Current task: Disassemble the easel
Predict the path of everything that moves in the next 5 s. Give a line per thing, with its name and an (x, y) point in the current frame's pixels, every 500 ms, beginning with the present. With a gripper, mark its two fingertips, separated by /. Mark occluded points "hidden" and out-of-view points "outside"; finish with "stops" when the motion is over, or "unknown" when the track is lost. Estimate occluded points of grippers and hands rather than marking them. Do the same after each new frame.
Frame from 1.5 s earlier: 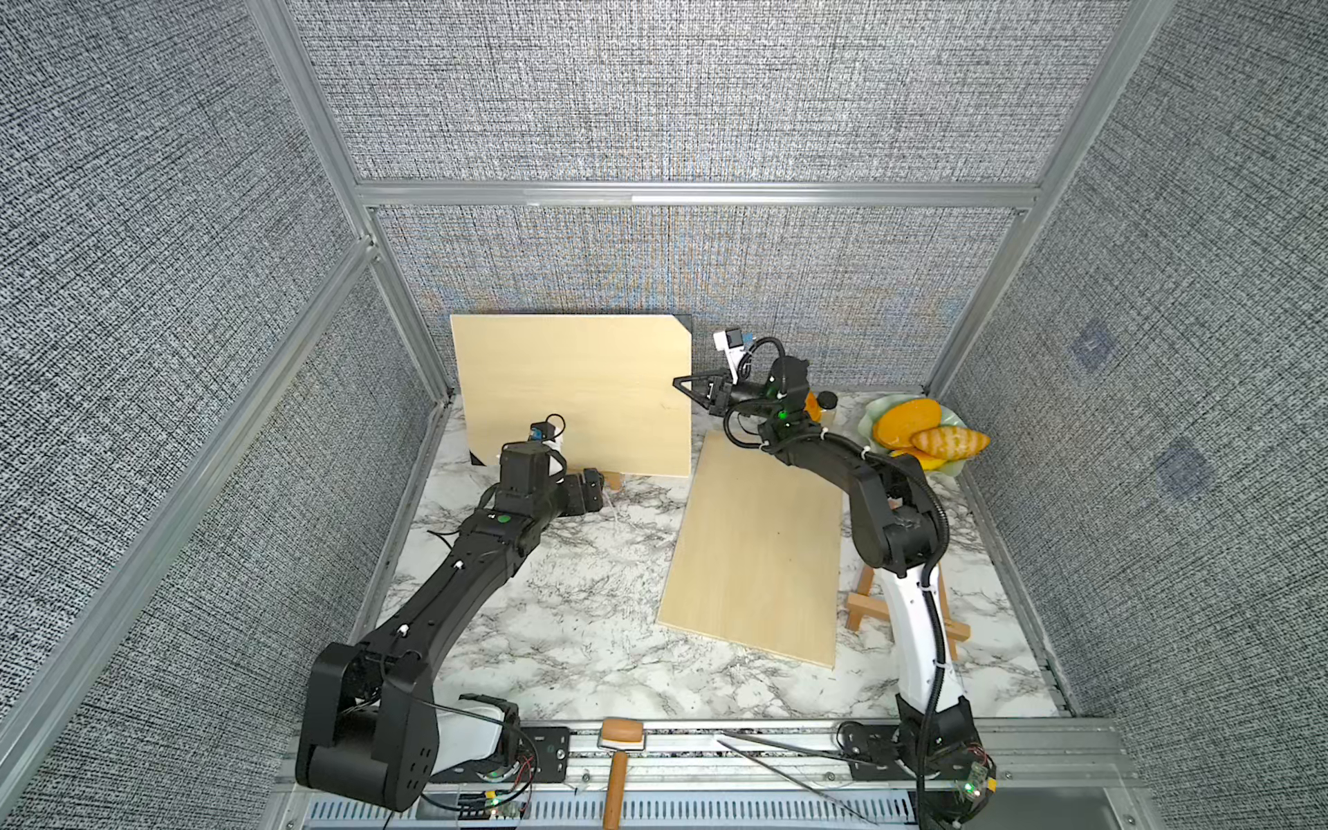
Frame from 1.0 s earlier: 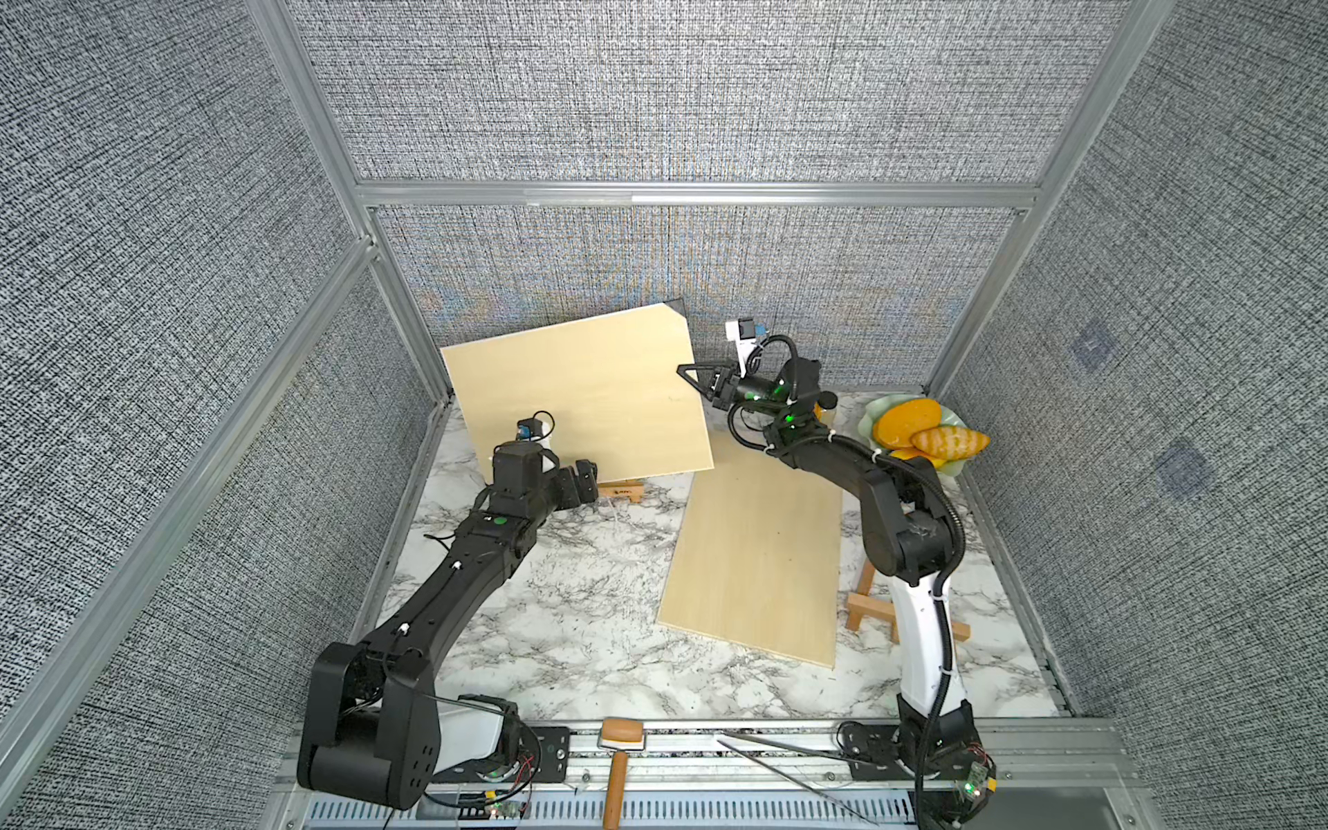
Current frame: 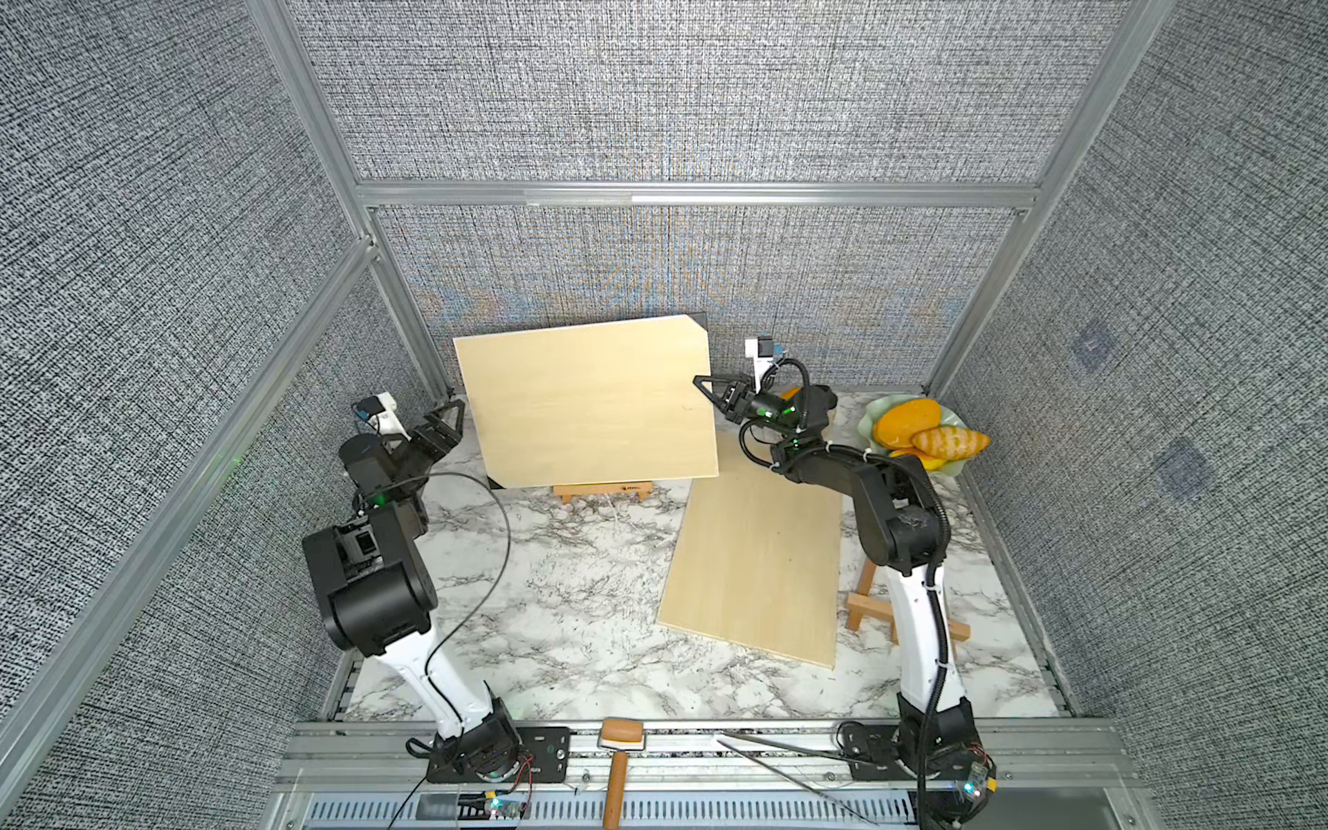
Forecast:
plywood board with black corners: (591, 405) (590, 405) (590, 405) (589, 405) (588, 407) (599, 420) (634, 489) (647, 546) (652, 585) (644, 584) (634, 571)
robot's left gripper: (438, 421)/(461, 403) (457, 407)/(477, 404) (476, 416)/(487, 417) (484, 410)/(486, 410) (479, 392)/(479, 392) (480, 402)/(481, 402) (528, 474)/(533, 471) (546, 519)/(553, 514) (547, 546)/(557, 539) stops
robot's right gripper: (697, 376)/(698, 376) (699, 377)/(699, 377) (699, 377)/(699, 376) (693, 374)/(693, 374) (697, 362)/(697, 362) (716, 379)/(716, 378) (749, 466)/(750, 467) (765, 517)/(769, 519) (759, 562)/(767, 565) (757, 572)/(764, 573) (746, 554)/(752, 554)

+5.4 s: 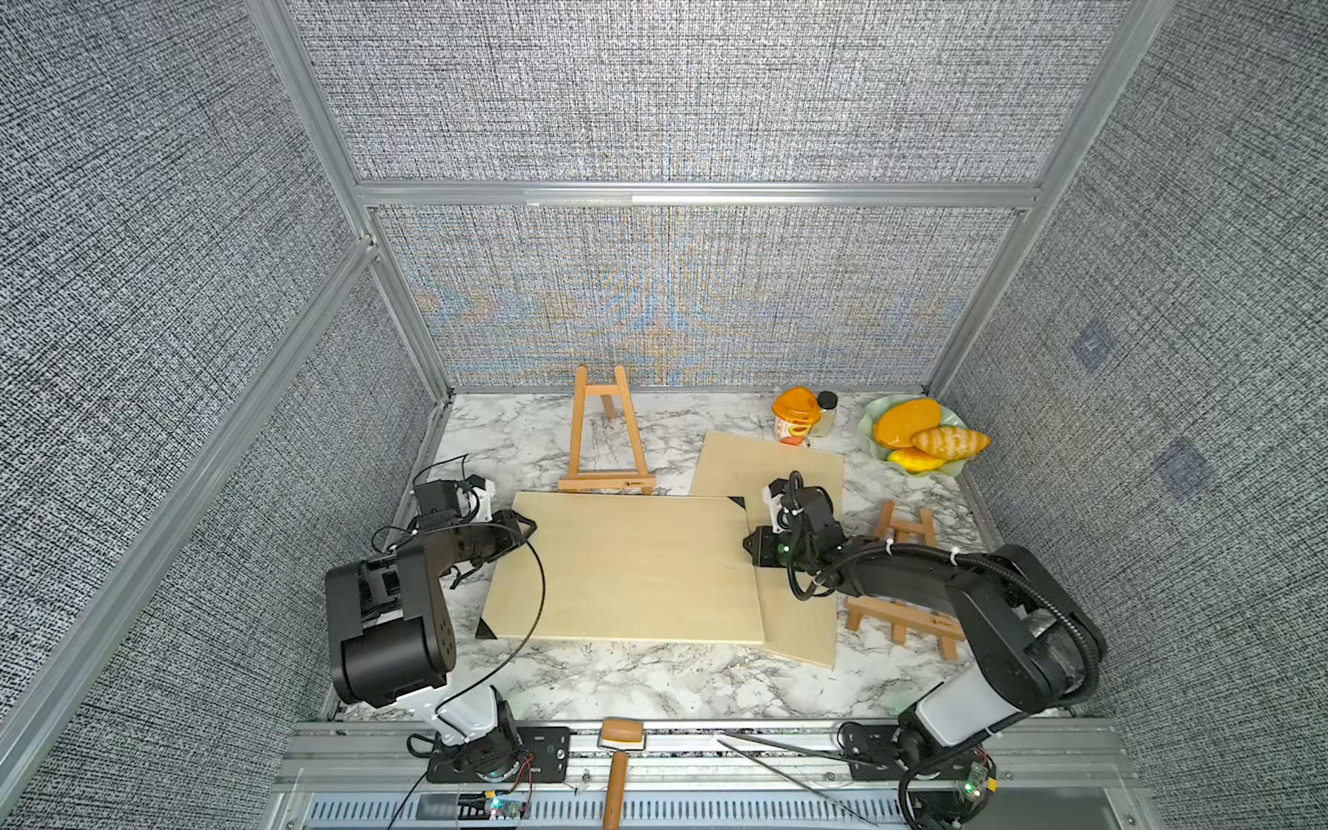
plywood board with black corners: (625, 566) (614, 582) (608, 591) (605, 591) (590, 592) (562, 594) (533, 595) stops
robot's left gripper: (523, 543)/(539, 533) (489, 566)/(520, 548) (470, 546)/(505, 530) (504, 543)/(537, 529) (504, 535)/(537, 521) (503, 532)/(536, 520) (503, 532)/(537, 520) (519, 505)/(549, 494) (540, 452)/(571, 452) (564, 431)/(590, 436) (578, 426)/(596, 431)
robot's right gripper: (739, 545)/(743, 546) (698, 550)/(699, 550) (705, 538)/(714, 537) (727, 573)/(745, 575) (698, 579)/(713, 580) (650, 581)/(663, 581) (636, 576)/(649, 575) (662, 503)/(678, 502) (654, 446)/(670, 445) (665, 452)/(680, 452) (673, 452)/(688, 452)

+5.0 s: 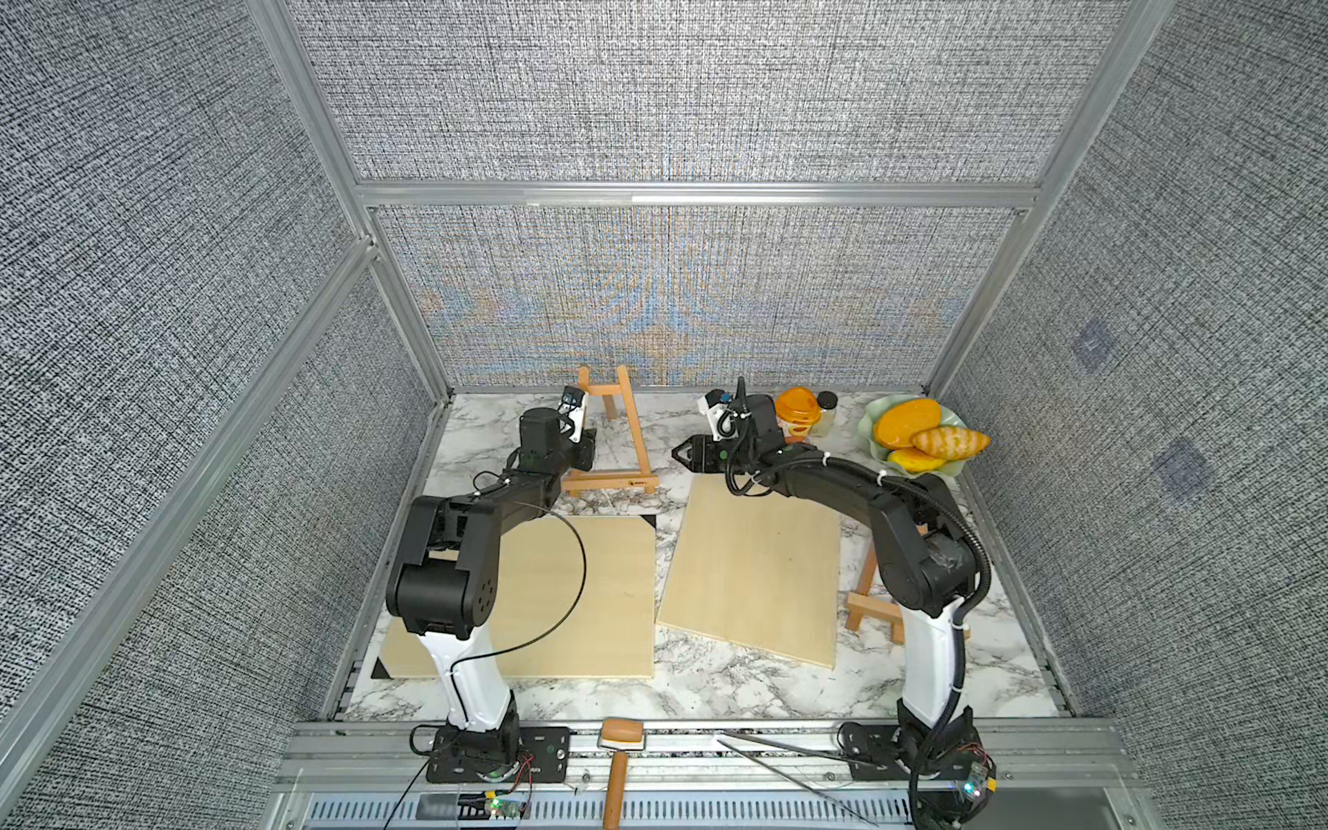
robot's right gripper: (673, 452)/(688, 452) (680, 449)/(694, 449) (696, 433)/(711, 433) (717, 421)/(733, 421) (667, 437)/(681, 434) (624, 442)/(633, 440) (627, 439)/(634, 440) (637, 438)/(643, 440) (666, 435)/(676, 436) (678, 433)/(690, 433) (675, 427)/(687, 426)

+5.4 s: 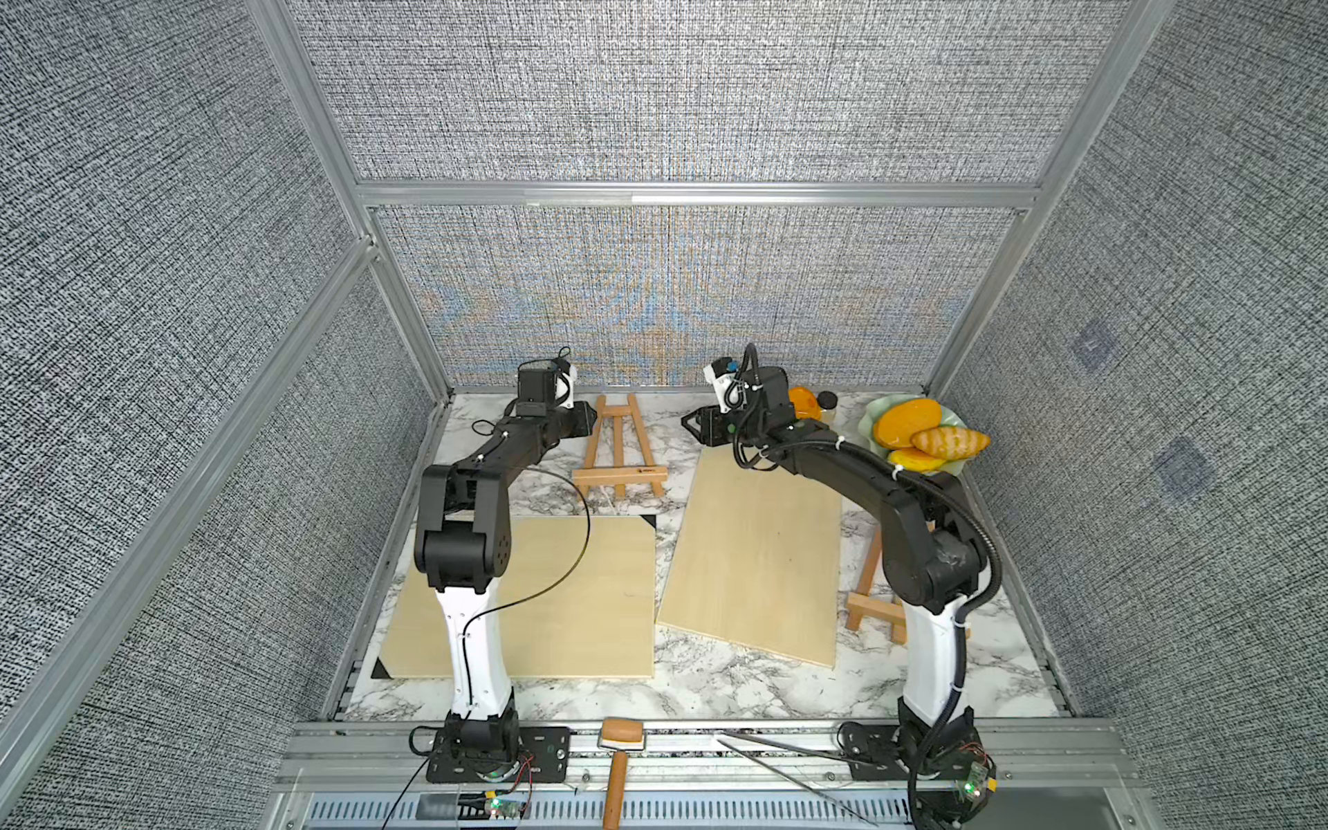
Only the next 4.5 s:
robot's left gripper: (584, 415)/(596, 414) (561, 375)/(580, 376) (519, 403)/(558, 408) (465, 469)/(526, 470) (460, 529)/(520, 521) (466, 523)/(523, 514) (472, 514)/(527, 504) stops
robot's right gripper: (683, 420)/(696, 418) (724, 420)/(740, 415) (797, 451)/(826, 444) (849, 495)/(900, 490) (882, 542)/(943, 554) (889, 524)/(945, 539) (900, 503)/(955, 521) (869, 513)/(919, 522) (862, 493)/(912, 501) (863, 497)/(913, 505)

